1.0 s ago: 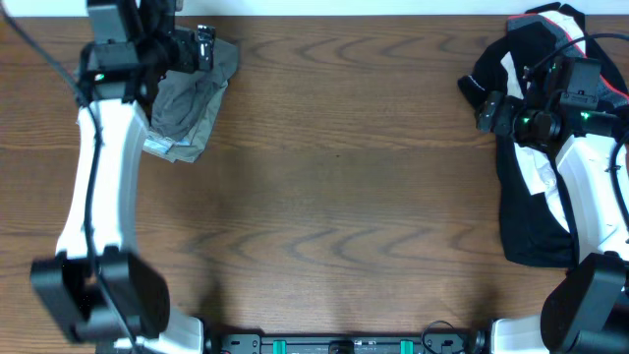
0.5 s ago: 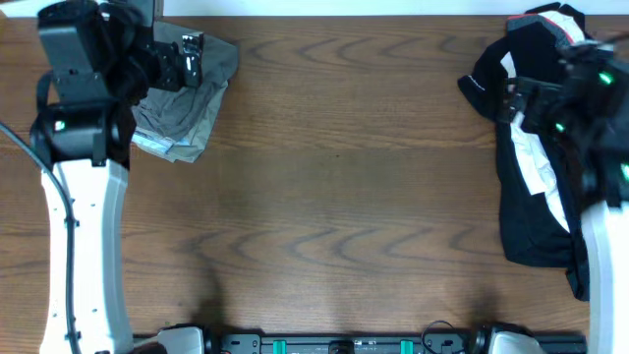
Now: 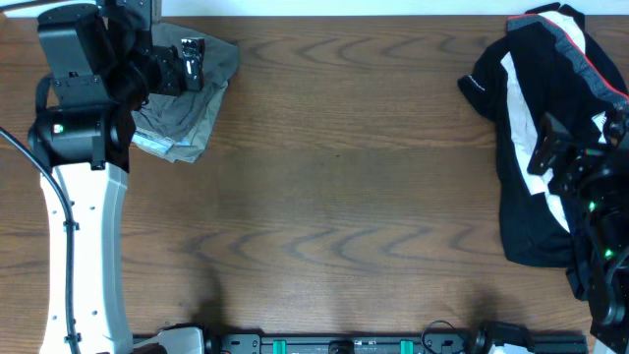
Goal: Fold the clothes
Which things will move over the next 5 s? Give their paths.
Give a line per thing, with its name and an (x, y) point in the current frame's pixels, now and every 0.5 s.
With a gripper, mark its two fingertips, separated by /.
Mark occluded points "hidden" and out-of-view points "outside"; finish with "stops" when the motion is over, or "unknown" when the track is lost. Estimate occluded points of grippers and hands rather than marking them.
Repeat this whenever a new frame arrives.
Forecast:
robot's left gripper: (143, 34)/(202, 43) (143, 34)/(202, 43) (143, 34)/(202, 43) (148, 68)/(205, 74) (158, 139)/(215, 146) (168, 178)/(222, 183) (164, 181)/(221, 187) (174, 196)/(226, 199) stops
robot's right gripper: (542, 119)/(615, 129) (532, 140)/(602, 151) (531, 142)/(600, 154) (531, 142)/(600, 154) (530, 142)/(600, 154) (530, 142)/(600, 154) (529, 146)/(598, 157) (521, 165)/(588, 177) stops

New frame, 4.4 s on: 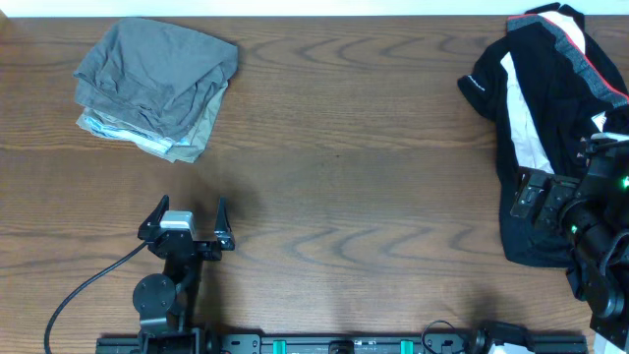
robot's right gripper: (519, 170)/(585, 182) (519, 170)/(585, 182) (507, 127)/(572, 128) (461, 170)/(519, 163) (462, 189)/(516, 188) (462, 197)/(517, 195) stops

